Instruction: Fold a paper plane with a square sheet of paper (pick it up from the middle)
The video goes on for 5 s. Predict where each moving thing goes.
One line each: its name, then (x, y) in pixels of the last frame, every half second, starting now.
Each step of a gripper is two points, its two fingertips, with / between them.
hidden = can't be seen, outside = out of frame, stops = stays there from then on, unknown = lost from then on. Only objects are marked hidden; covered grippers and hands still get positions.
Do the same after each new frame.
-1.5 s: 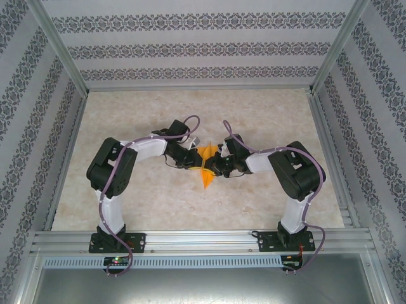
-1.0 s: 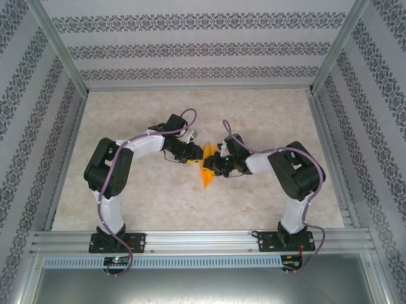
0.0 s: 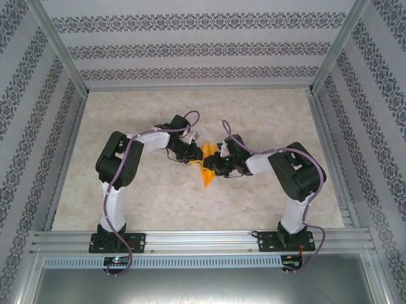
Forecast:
robot's left gripper: (199, 162)/(203, 161) (199, 163)/(201, 162) (199, 163)/(200, 163) (199, 163)/(200, 163) (199, 163)/(200, 163) (199, 163)/(200, 163) (199, 163)/(201, 163) (199, 162)/(203, 162) (192, 168)/(199, 168) (197, 180)/(205, 180) (199, 179)/(205, 179)

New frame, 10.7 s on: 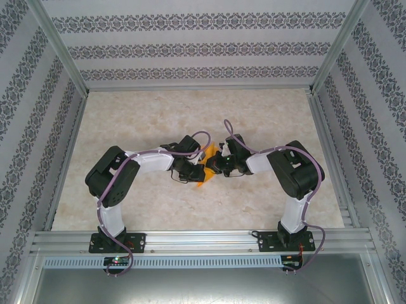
robot's right gripper: (205, 167)/(206, 167) (205, 168)/(206, 168) (206, 168)/(206, 168) (203, 173)/(203, 173) (203, 169)/(203, 169) (206, 162)/(206, 162) (211, 155)/(211, 155) (218, 144)/(218, 144) (212, 151)/(212, 151) (208, 160)/(208, 160) (208, 162)/(208, 162)

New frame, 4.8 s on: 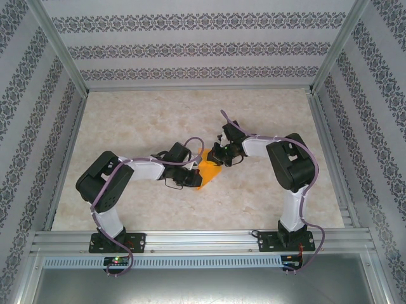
robot's left gripper: (201, 185)/(202, 185) (201, 188)/(202, 188) (198, 189)/(200, 189) (199, 190)/(200, 190) (202, 190)/(202, 190) (206, 178)/(207, 178) (203, 179)/(205, 179) (204, 180)/(204, 180) (205, 180)/(206, 180) (204, 168)/(210, 168) (200, 164)/(208, 165)
robot's right gripper: (208, 161)/(208, 161) (208, 162)/(208, 162) (208, 161)/(208, 161) (207, 161)/(208, 161) (208, 160)/(208, 160) (208, 160)/(208, 160) (208, 160)/(208, 160) (209, 159)/(209, 159) (221, 152)/(223, 154) (224, 149)/(227, 151) (226, 152)/(232, 155)

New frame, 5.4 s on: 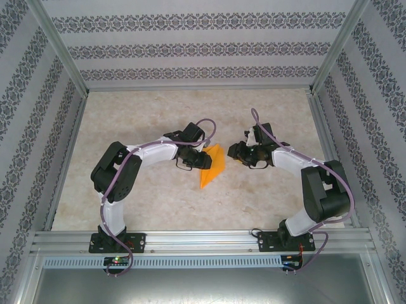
orange folded paper: (212, 164) (212, 164) (213, 159) (217, 150) (221, 146) (219, 143) (217, 140) (214, 137) (213, 134) (213, 134) (212, 138)
robot's left gripper: (203, 166)/(209, 167) (207, 169)/(208, 169) (210, 163)/(210, 163) (213, 150)/(213, 150) (216, 146)/(217, 146) (214, 147)/(217, 146) (208, 142)/(214, 141) (197, 151)/(207, 148) (203, 147)/(211, 142) (207, 144)/(211, 141) (208, 143)/(209, 142)
robot's right gripper: (228, 154)/(234, 158) (227, 156)/(233, 160) (224, 153)/(229, 158) (221, 141)/(224, 147) (217, 135)/(220, 141) (216, 136)/(217, 139) (216, 135)/(216, 135) (213, 132)/(213, 132) (212, 129)/(212, 130) stops

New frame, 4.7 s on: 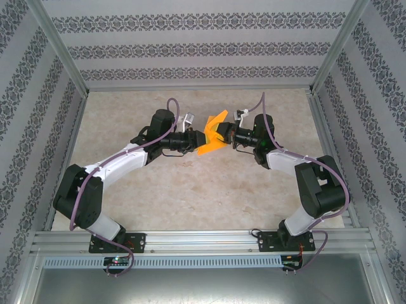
orange folded paper: (214, 134) (210, 141) (207, 148) (203, 155) (207, 163) (208, 168) (206, 169) (204, 170) (204, 170) (206, 170) (208, 170)
robot's left gripper: (208, 143)/(210, 142) (207, 142)/(208, 142) (183, 141)/(184, 142) (189, 163)/(190, 164) (201, 176)/(205, 183) (205, 174)/(215, 182) (171, 160)/(183, 160) (170, 162)/(182, 160) (172, 166)/(183, 164) (175, 166)/(187, 164) (189, 169)/(200, 166)
robot's right gripper: (212, 129)/(212, 130) (212, 130)/(214, 136) (229, 133)/(236, 140) (240, 130)/(248, 137) (240, 130)/(248, 137) (241, 140)/(248, 146) (213, 162)/(217, 165) (198, 179)/(200, 179) (202, 179)/(203, 179) (209, 183)/(209, 183) (207, 183)/(208, 183)

